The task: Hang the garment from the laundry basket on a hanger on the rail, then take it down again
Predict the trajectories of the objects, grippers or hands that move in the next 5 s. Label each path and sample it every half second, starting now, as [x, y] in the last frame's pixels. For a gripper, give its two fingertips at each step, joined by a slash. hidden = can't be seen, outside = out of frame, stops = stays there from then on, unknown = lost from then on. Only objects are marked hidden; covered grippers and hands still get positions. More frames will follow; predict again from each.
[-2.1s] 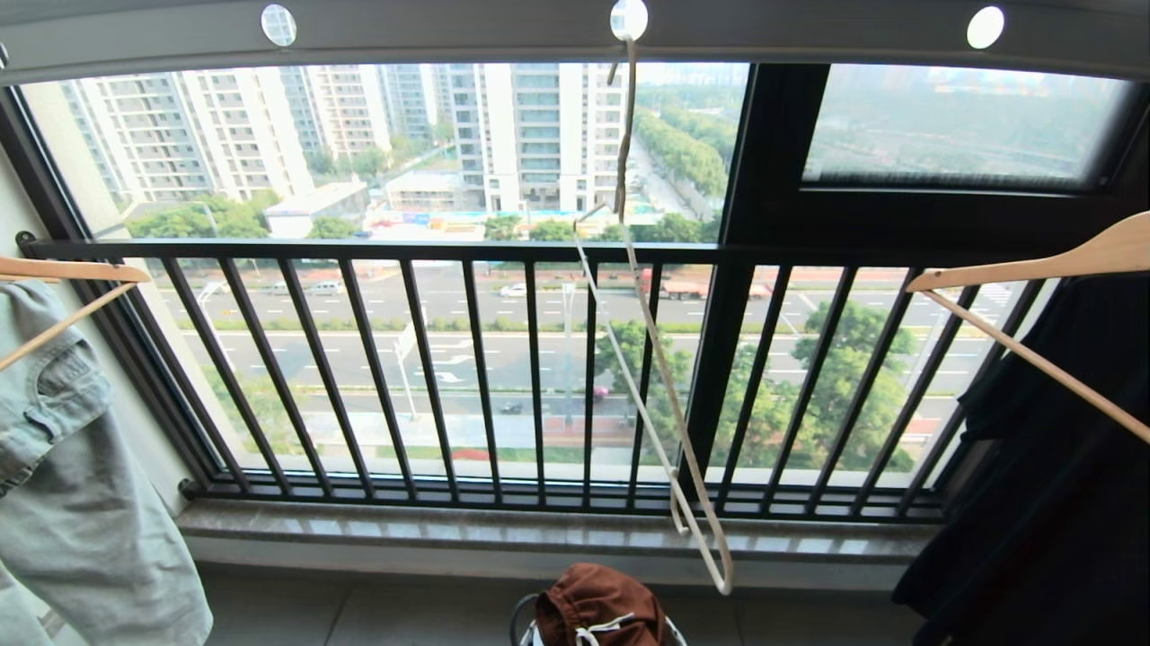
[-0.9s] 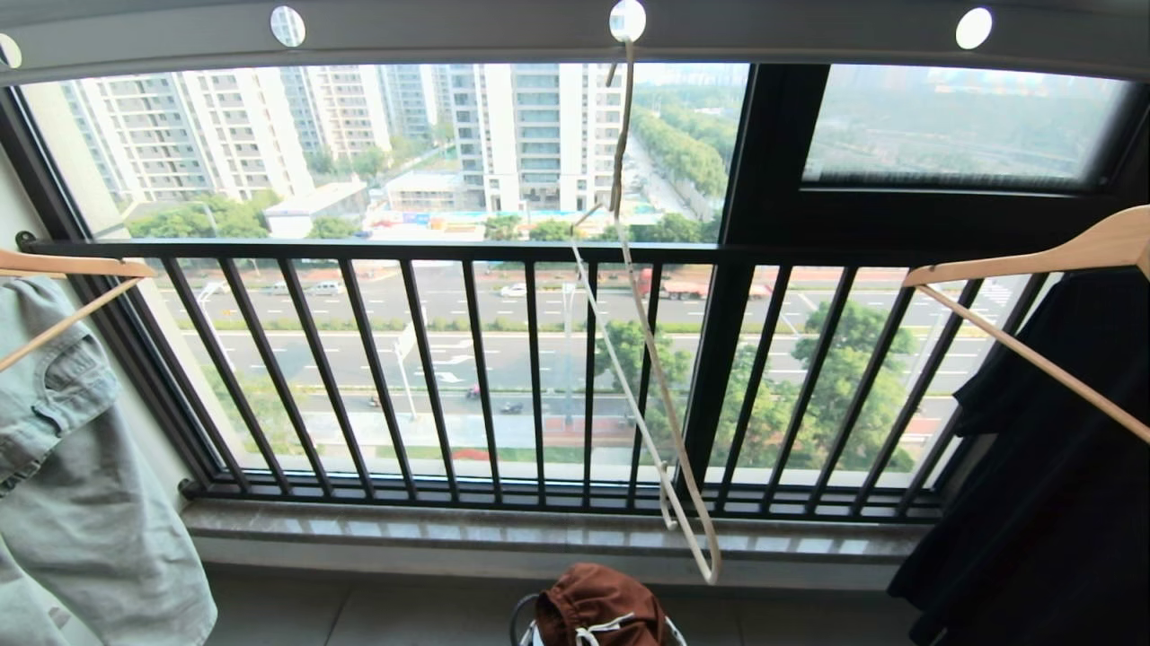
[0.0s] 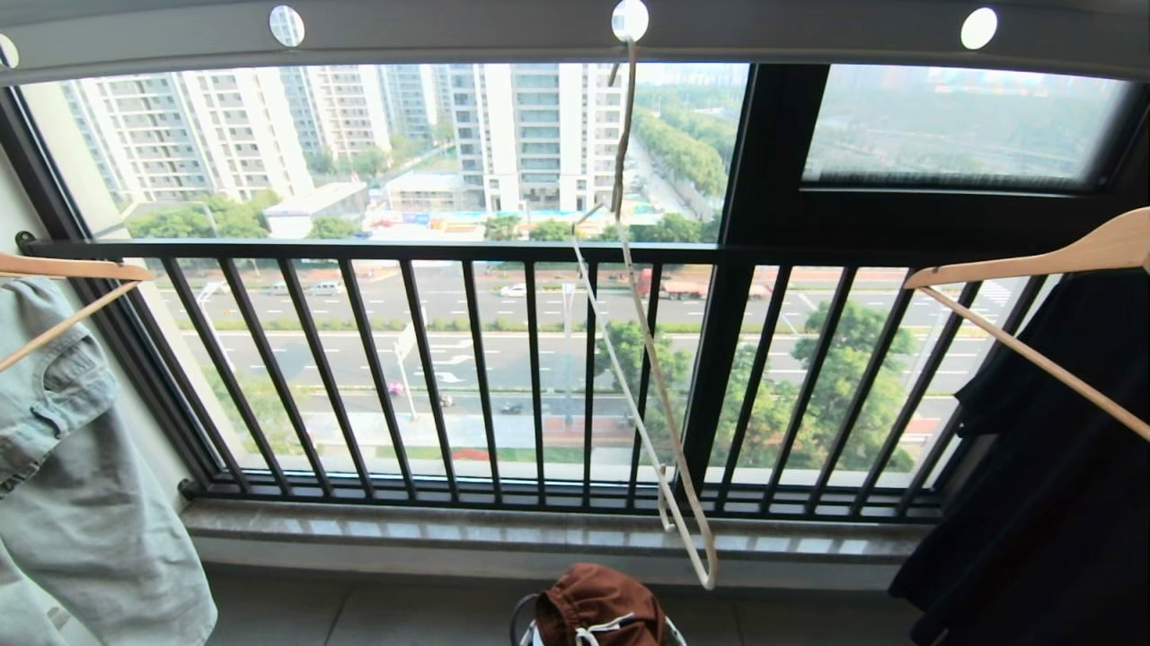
white wire hanger: [643, 337] [646, 342] [645, 343] [645, 341] [643, 338] [646, 339] [640, 334] [633, 329] [660, 311] [718, 280] [627, 270]
robot's left gripper: outside [56, 345]/[59, 348] [396, 215]/[400, 216] [560, 259]/[579, 266] [556, 256]/[672, 283] [555, 262]/[693, 291] [514, 286]/[654, 325] [512, 296]/[652, 335] [545, 295]/[650, 319] [579, 326]/[595, 330] [568, 317]/[579, 319]

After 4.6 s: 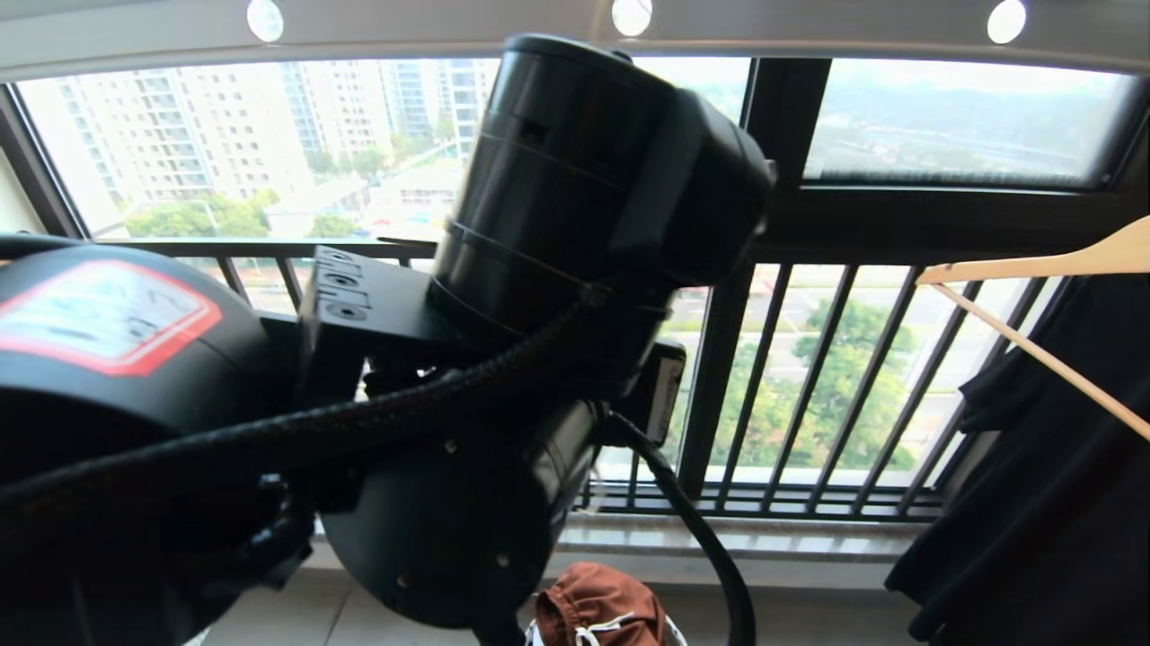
white wire hanger: [692, 273] [611, 269] [546, 278] [483, 288] [458, 331] [490, 382] [506, 421] [516, 435] [525, 441] [531, 456] [532, 458]
robot's left gripper: [580, 323]/[591, 326] [565, 314]/[575, 316] [535, 297]/[546, 298] [454, 271]/[466, 272] [420, 347]/[431, 350] [433, 450]/[442, 456] [459, 477]/[467, 482] [499, 475]/[505, 480] [503, 468]/[508, 472] [504, 482]/[509, 486] [504, 485]/[508, 489]

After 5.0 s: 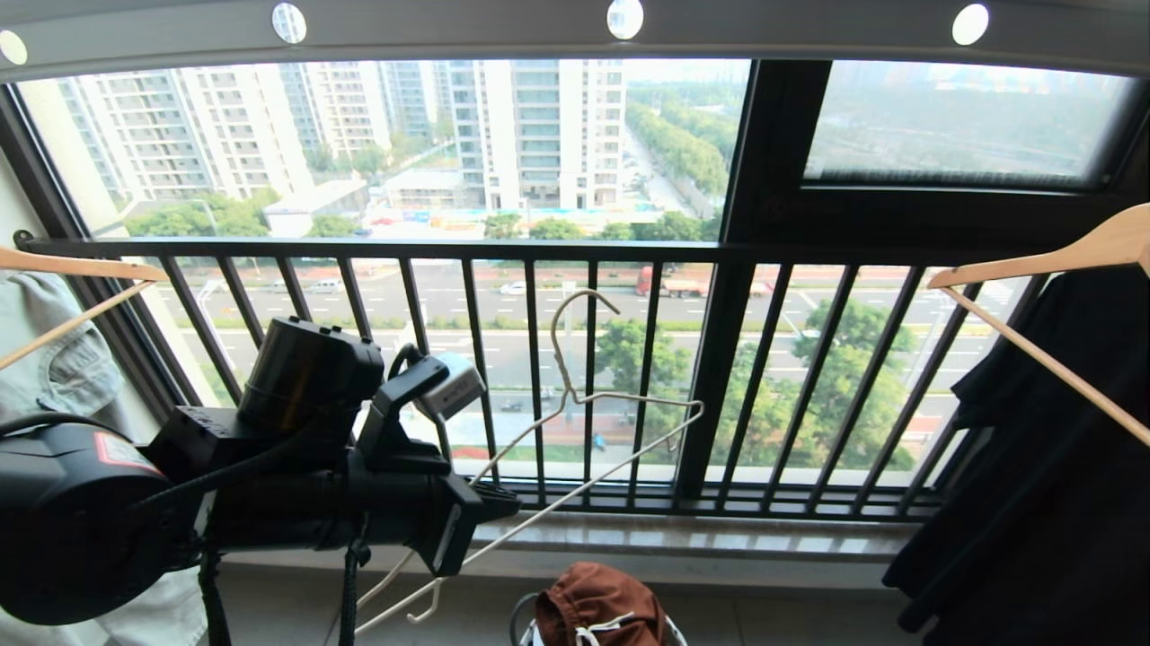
brown drawstring shorts: [600, 624] [600, 624] [600, 624] [600, 621] [601, 616] [602, 610] [603, 601] [604, 585] [605, 569] [607, 553] [609, 538]

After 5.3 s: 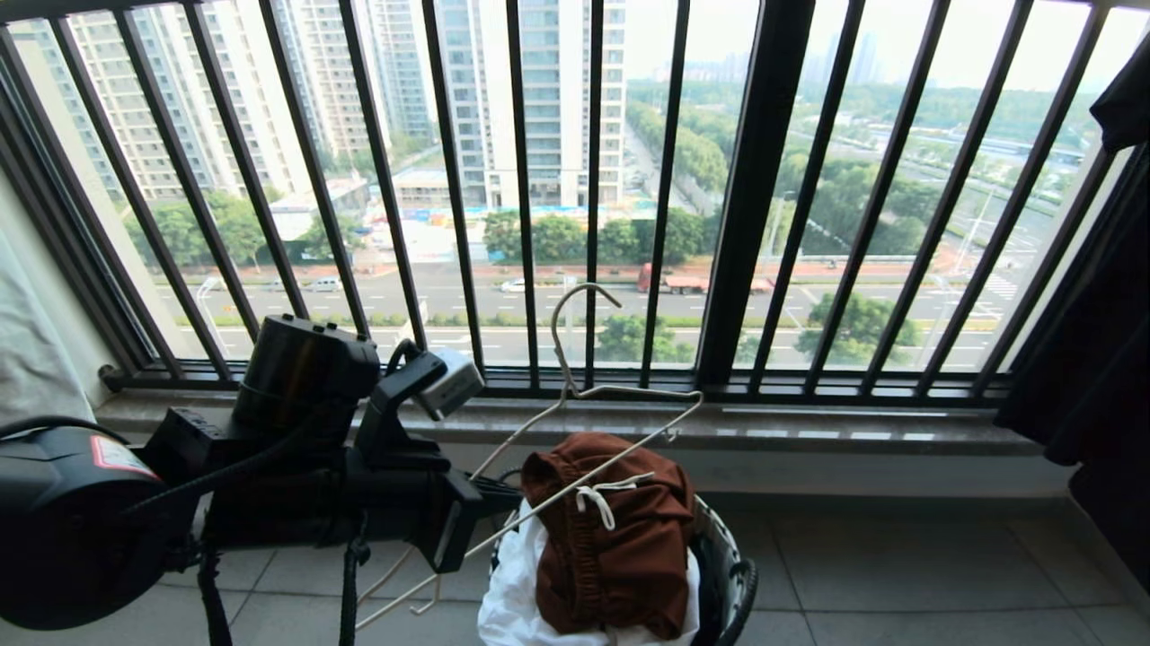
white wire hanger: [532, 452] [530, 454] [530, 453] [530, 452] [529, 451] [527, 446] [522, 438] [519, 429] [515, 423] [510, 413] [502, 385]
brown drawstring shorts: [609, 535] [609, 535] [609, 535] [609, 535] [609, 533] [610, 524] [613, 508] [615, 493] [618, 481] stops
robot's left gripper: [505, 478]/[510, 482] [504, 480]/[508, 484] [504, 479]/[508, 483] [503, 478]/[507, 482] [503, 477]/[507, 481] [502, 474]/[507, 478] [500, 469]/[505, 472] [496, 461]/[501, 465] [495, 458]/[499, 462] [491, 451]/[496, 455] [479, 433]/[484, 437]

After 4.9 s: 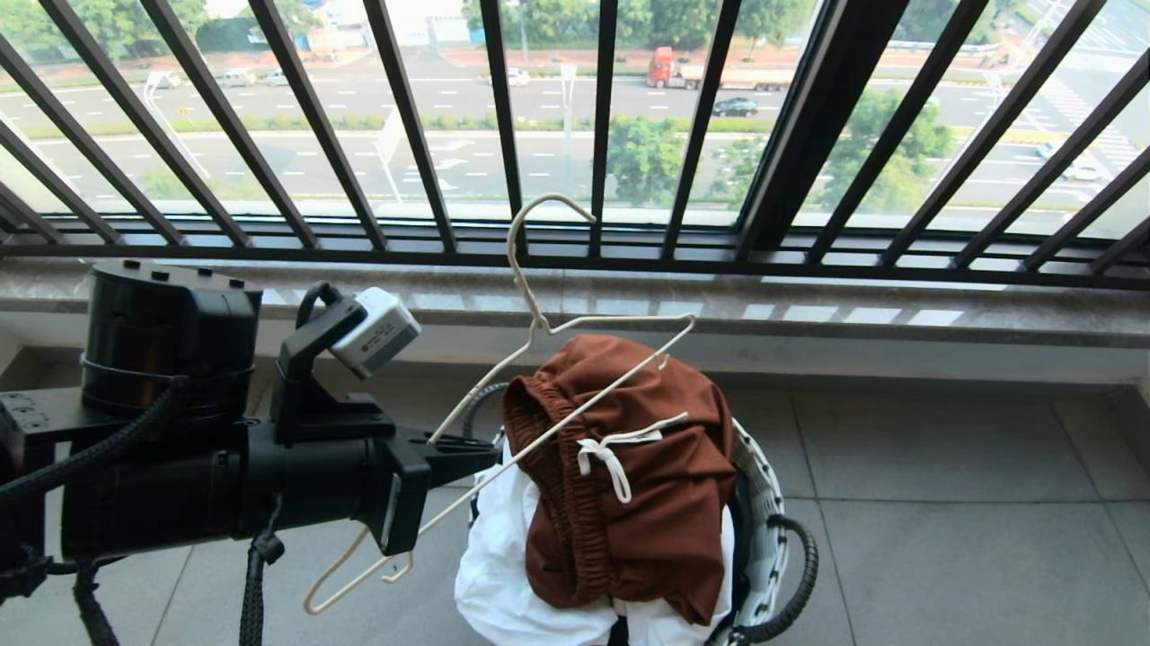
white wire hanger: [505, 397] [494, 351] [482, 305] [468, 278] [454, 258] [425, 231] [410, 218] [399, 208] [380, 191] [360, 175] [344, 162]
robot's left gripper: [483, 438]/[487, 442] [473, 389]/[478, 393] [457, 371]/[462, 374] [441, 349]/[446, 352] [431, 332]/[437, 335] [409, 302]/[415, 304] [383, 276]/[390, 277] [372, 266]/[379, 267] [360, 256]/[366, 257] [338, 239]/[344, 240] [316, 225]/[323, 226]
robot's right gripper: outside outside outside outside [1067, 431]/[1069, 430] [827, 394]/[828, 394] [686, 408]/[687, 407] [612, 415]/[613, 414] [548, 427]/[571, 414] [518, 428]/[574, 383] [506, 425]/[564, 363]

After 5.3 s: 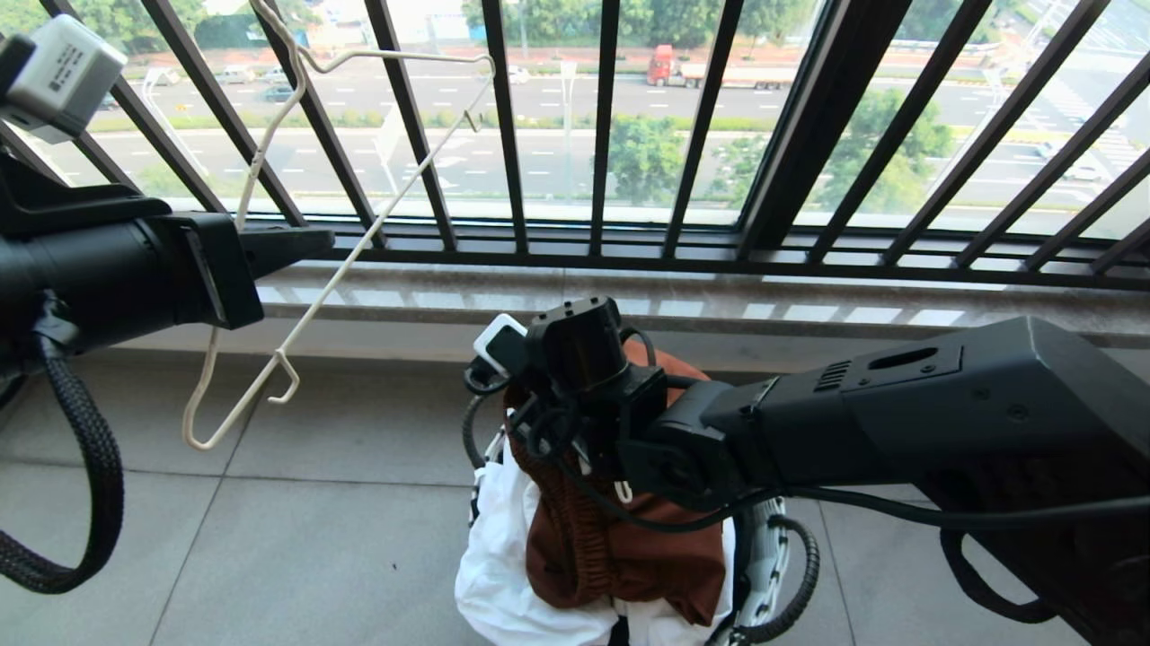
white wire hanger: [334, 154] [334, 151] [324, 174] [314, 198] [286, 217] [244, 231] [210, 243] [236, 251] [260, 258] [256, 248] [219, 219]
brown drawstring shorts: [620, 477] [620, 474] [619, 469] [618, 464] [619, 453] [622, 437] [624, 423] [624, 420] [624, 419] [623, 425] [618, 438]
robot's left gripper: [307, 219]/[314, 219] [303, 216]/[310, 216] [302, 215]/[309, 216] [299, 238]/[306, 238] [265, 265]/[272, 266] [187, 276]/[192, 277] [135, 313]/[139, 316] [182, 331]/[185, 335] [202, 321]/[206, 324] [202, 319]/[206, 323] [140, 284]/[145, 288]
robot's right gripper: [512, 413]/[565, 349] [528, 393]/[580, 330] [561, 367]/[572, 353] [563, 336]/[566, 333] [555, 294]/[559, 290] [575, 255]/[580, 253] [589, 230]/[594, 227] [592, 225]/[598, 222] [593, 225]/[598, 222] [593, 238]/[598, 235] [595, 260]/[600, 257]

